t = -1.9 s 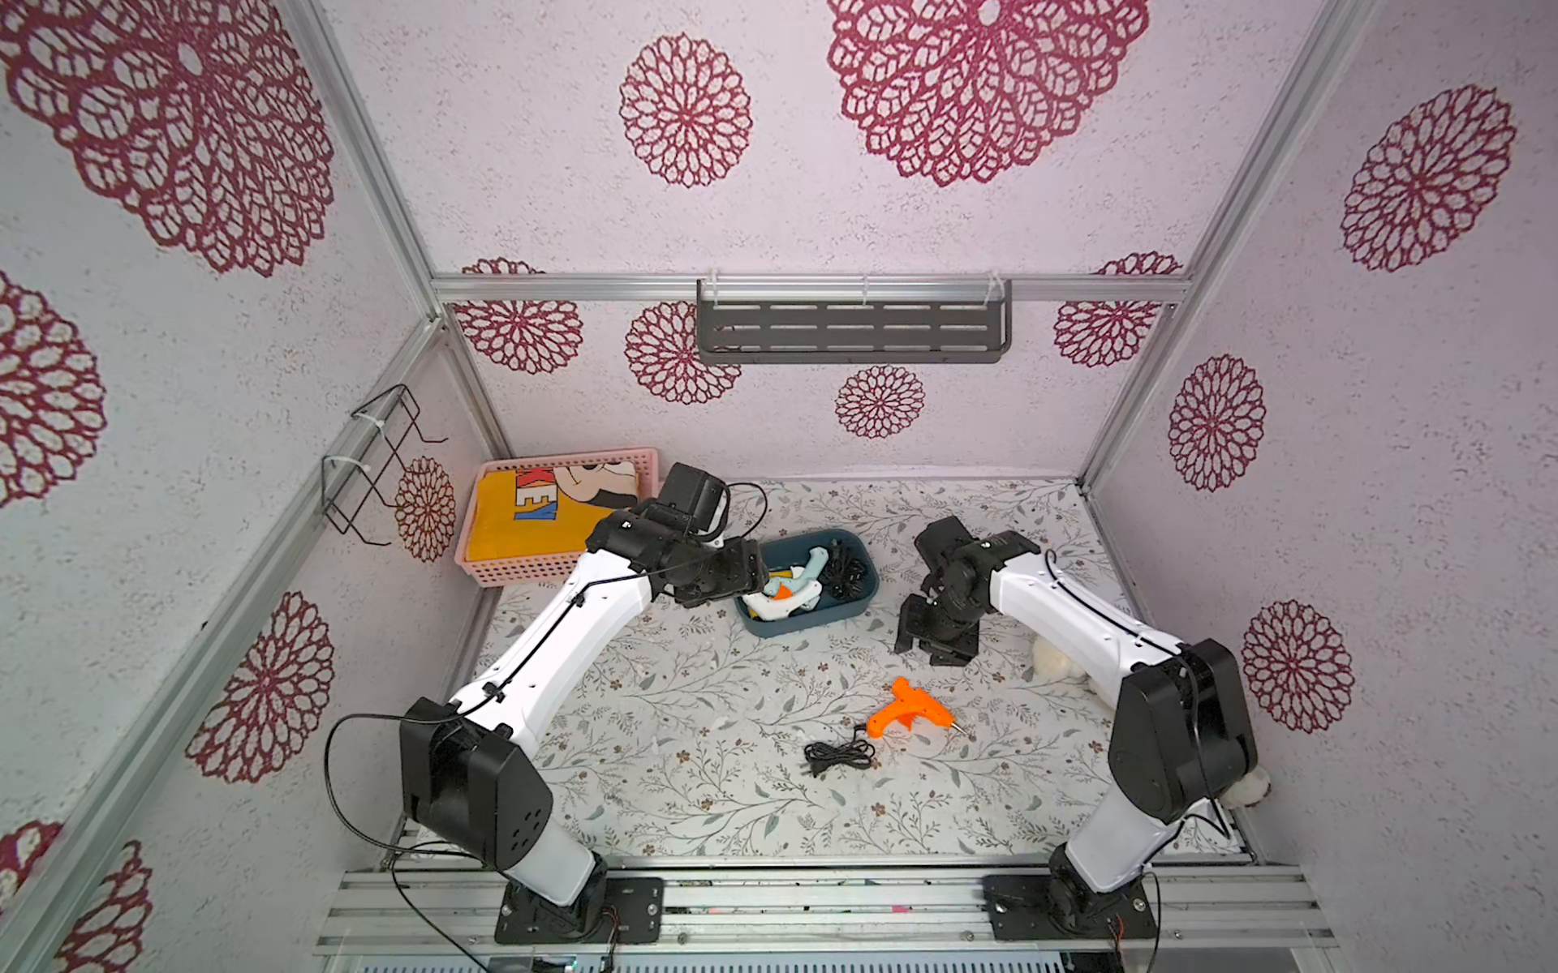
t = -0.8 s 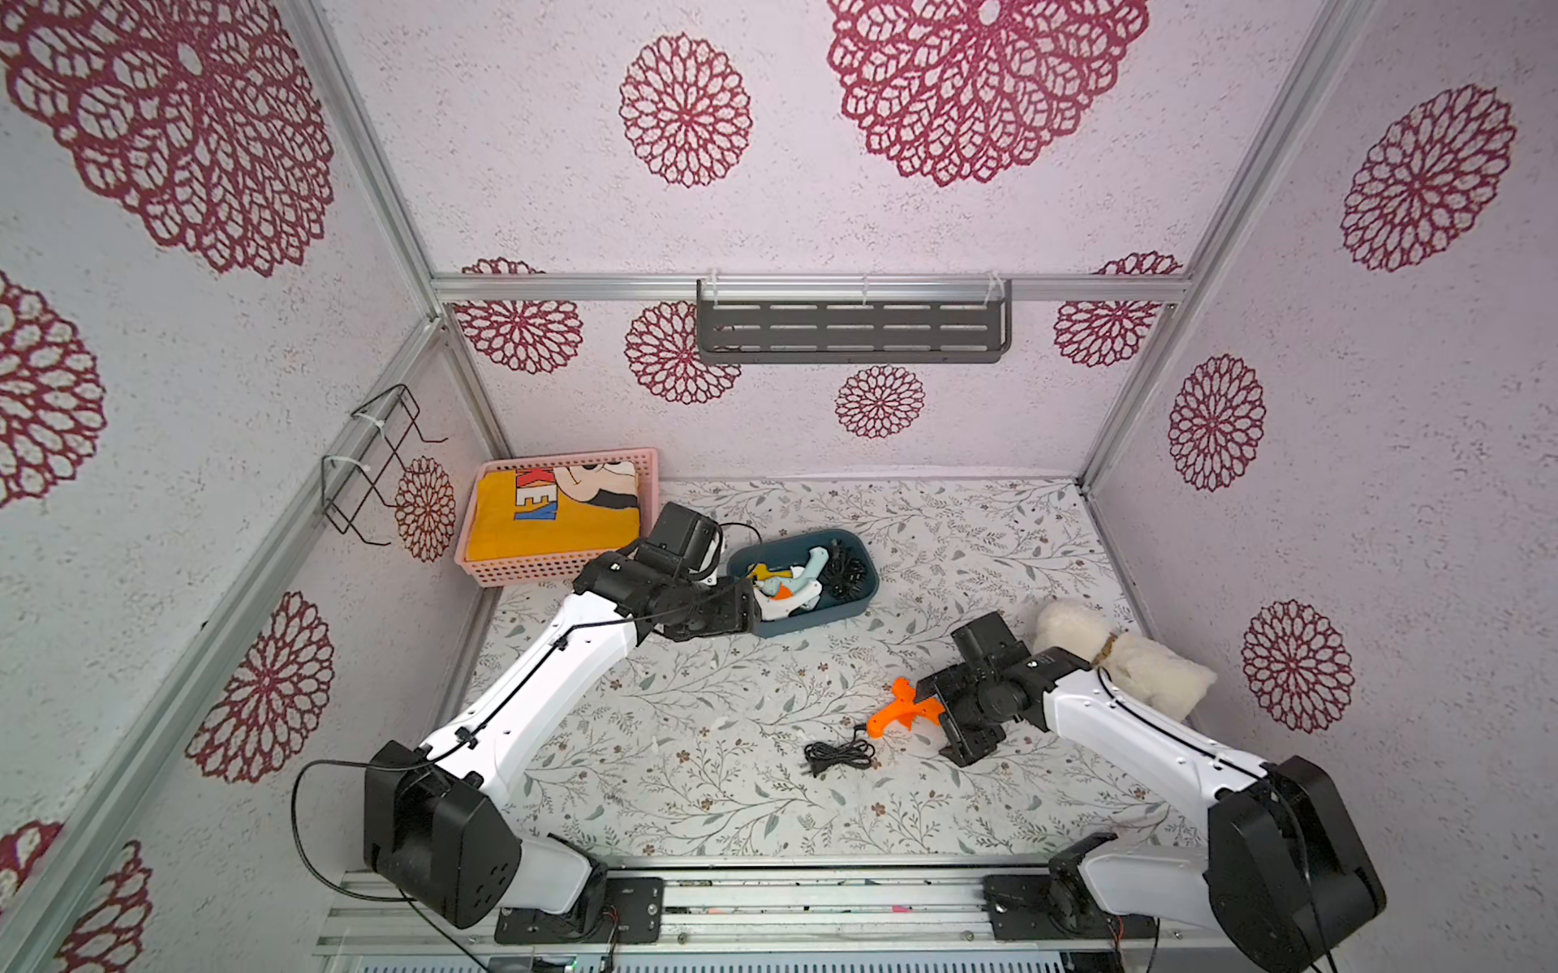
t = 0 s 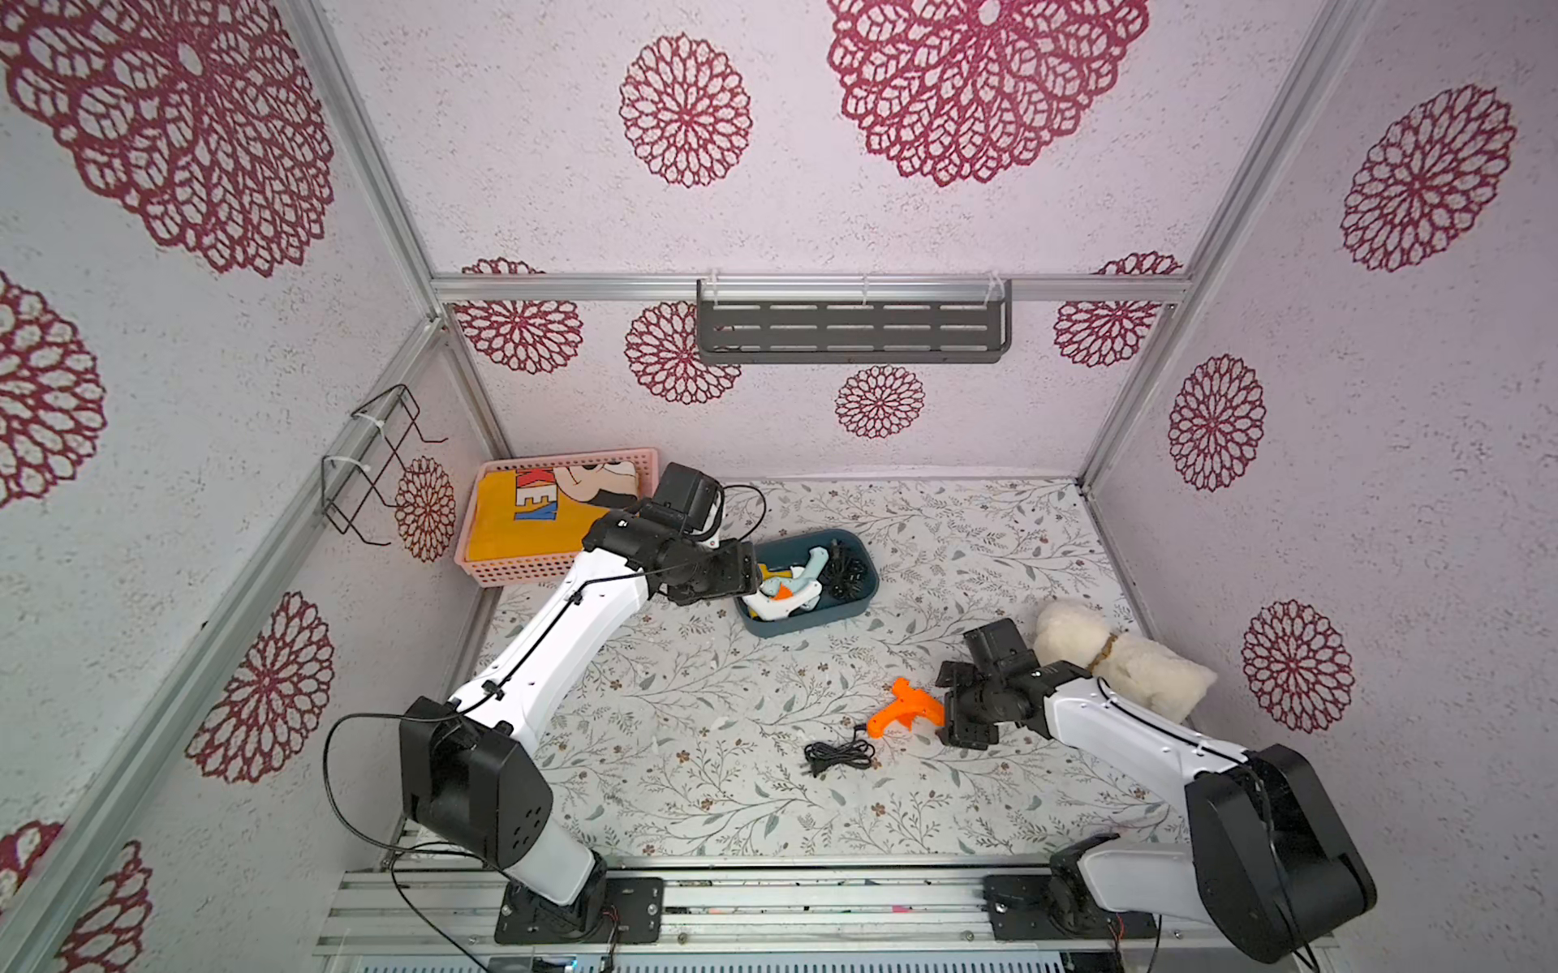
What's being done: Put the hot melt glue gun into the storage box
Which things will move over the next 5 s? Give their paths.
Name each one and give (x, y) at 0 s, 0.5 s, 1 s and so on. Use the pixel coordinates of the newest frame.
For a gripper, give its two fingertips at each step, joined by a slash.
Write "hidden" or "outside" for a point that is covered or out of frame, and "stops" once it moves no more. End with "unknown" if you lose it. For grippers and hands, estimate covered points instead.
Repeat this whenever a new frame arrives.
orange glue gun: (908, 710) (899, 702) (896, 643) (902, 594) (907, 590) (910, 598) (909, 588) (876, 576) (828, 588) (813, 592) (796, 561)
robot's left gripper: (717, 587)/(760, 579) (716, 575)/(759, 567) (717, 577)/(760, 570) (753, 575)/(791, 567) (760, 574)/(797, 566) (757, 576)/(795, 567) (756, 571)/(795, 563) (770, 556)/(805, 548) (786, 549)/(816, 538) (804, 567)/(825, 557) (798, 558)/(809, 553)
robot's right gripper: (940, 685)/(940, 732) (928, 678)/(926, 709) (920, 626)/(924, 638) (891, 545)/(904, 556) (894, 585)/(921, 597) (898, 588)/(927, 593) (908, 612)/(920, 612) (860, 590)/(870, 585) (832, 623)/(839, 615) (820, 619)/(828, 611) (820, 609)/(833, 597)

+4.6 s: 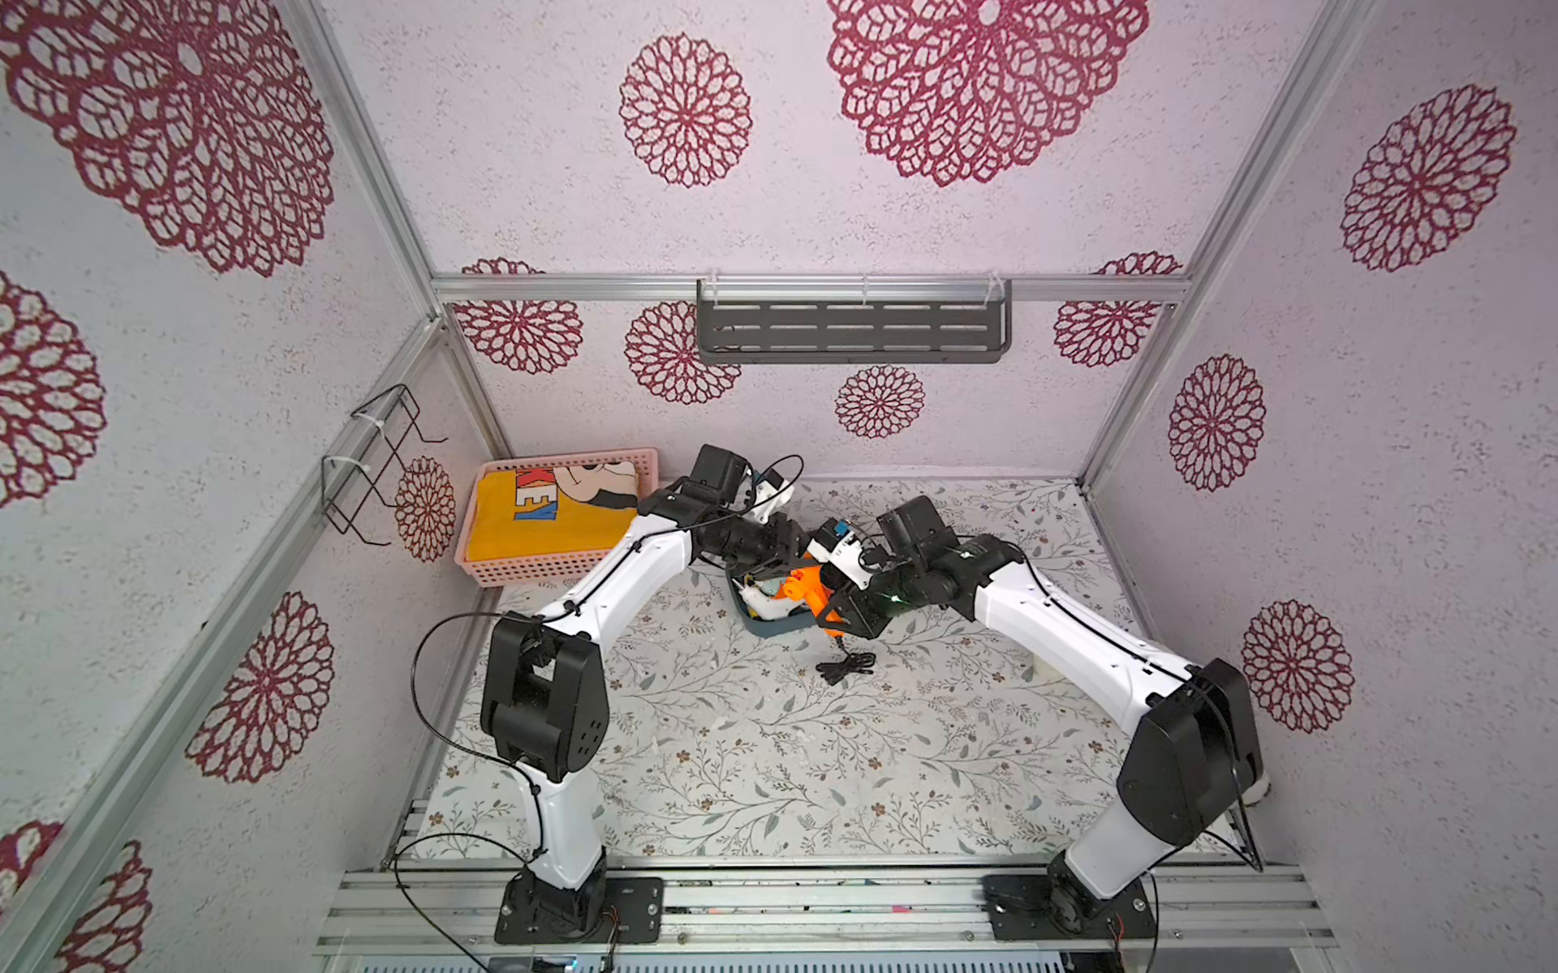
orange glue gun: (813, 594) (791, 553) (769, 513) (786, 533) (791, 552) (779, 572) stops
robot's left gripper: (809, 567)/(824, 560) (780, 553)/(790, 547) (747, 493)/(756, 483) (761, 513)/(768, 502) (762, 534)/(769, 524) (755, 551)/(764, 541) (746, 580)/(769, 557) (727, 546)/(765, 518) (719, 616)/(768, 610) (751, 608)/(794, 614) (752, 608)/(785, 618)
robot's right gripper: (820, 619)/(827, 612) (838, 585)/(854, 573) (904, 530)/(924, 521) (907, 533)/(927, 525) (904, 533)/(923, 526) (899, 535)/(918, 528) stops

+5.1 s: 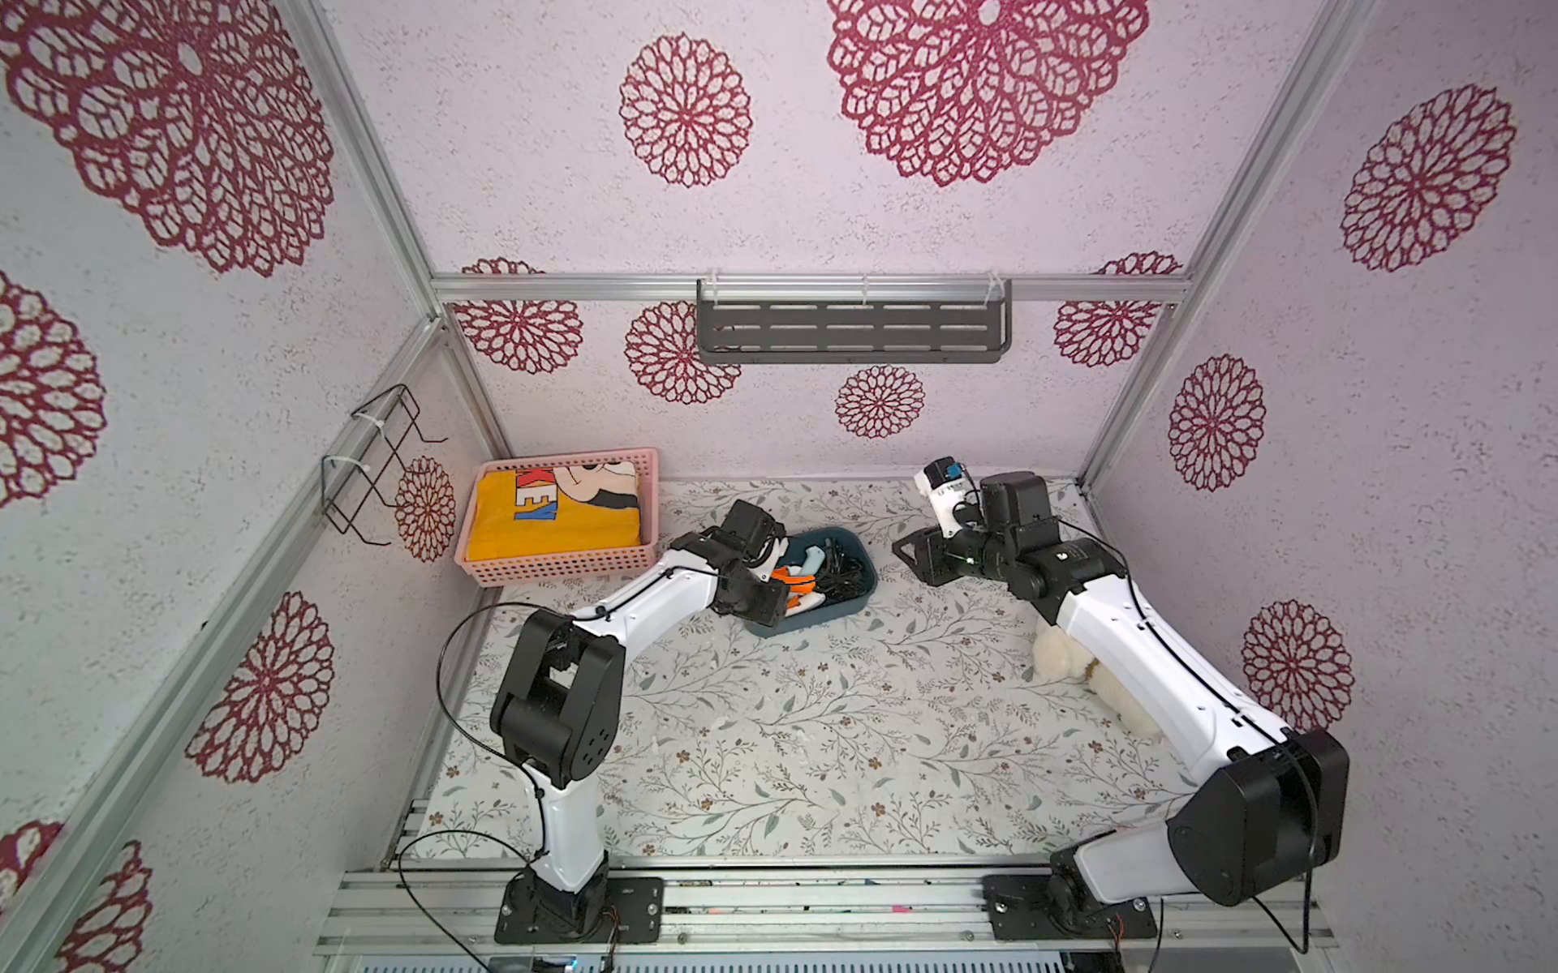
orange glue gun: (784, 584) (777, 595) (769, 606) (764, 606) (759, 606) stops
robot's left gripper: (756, 606)/(784, 615) (766, 603)/(781, 608) (784, 584)/(797, 585) (775, 579)/(786, 574) (777, 582)/(787, 576) (732, 585)/(765, 579) (730, 553)/(754, 549) (745, 615)/(777, 606) (752, 615)/(775, 608) (753, 579)/(770, 573) (746, 609)/(769, 602)

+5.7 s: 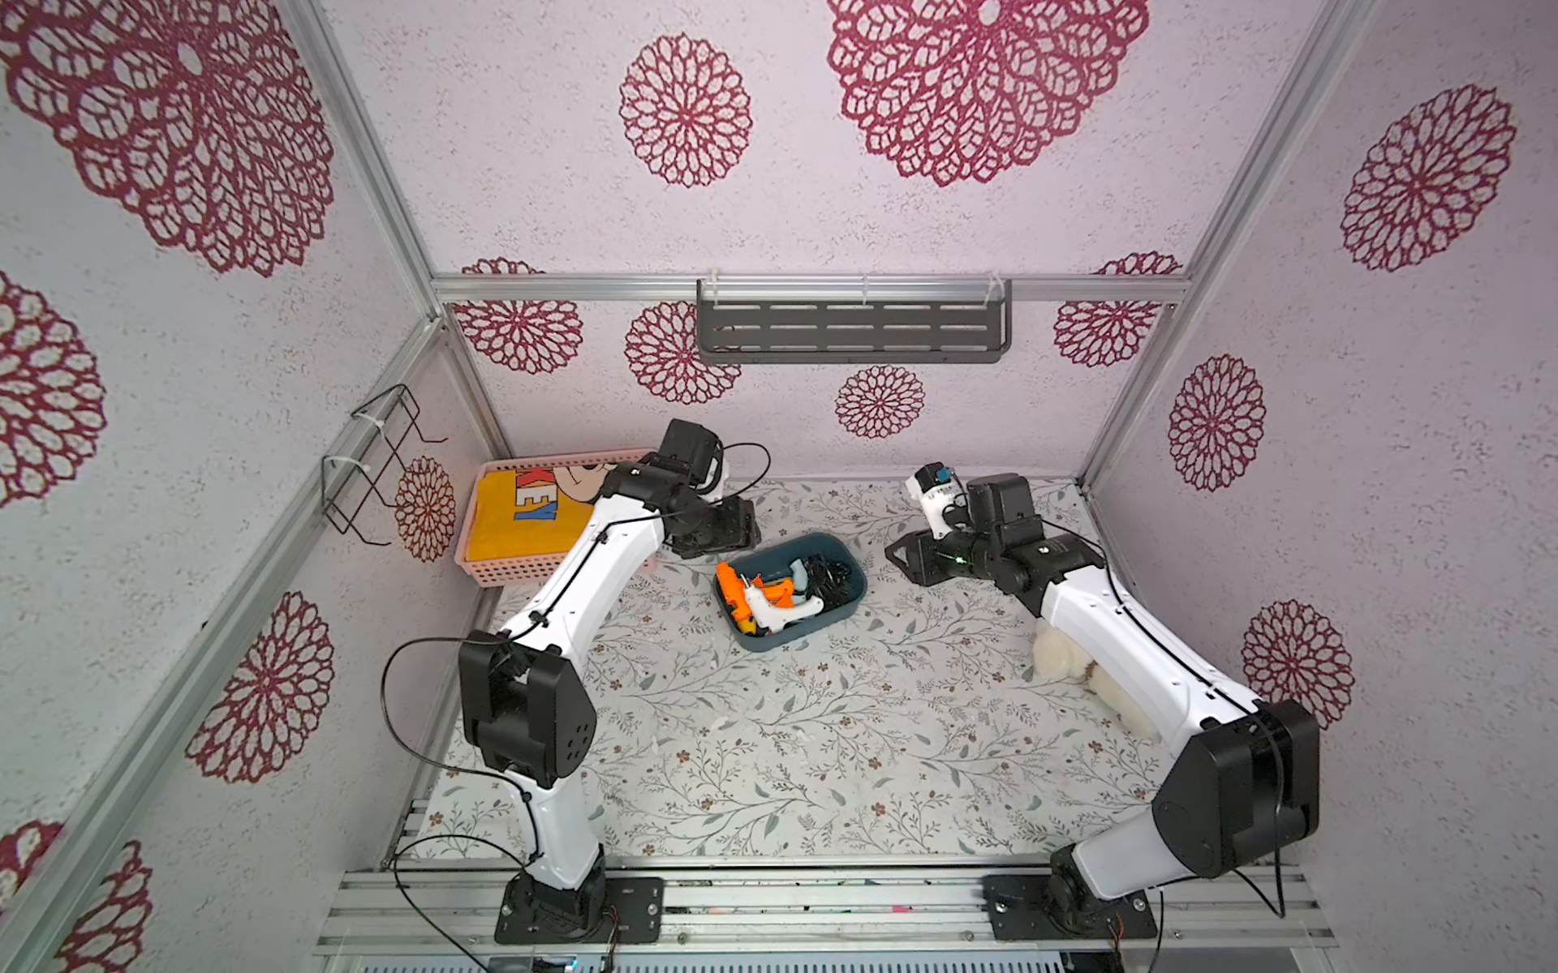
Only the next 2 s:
robot's left gripper: (719, 545)/(758, 538) (598, 577)/(654, 561) (520, 614)/(584, 588) (512, 623)/(572, 596) (520, 634)/(579, 610)
robot's right gripper: (888, 551)/(907, 546) (967, 561)/(1030, 555) (1008, 605)/(1073, 613) stops

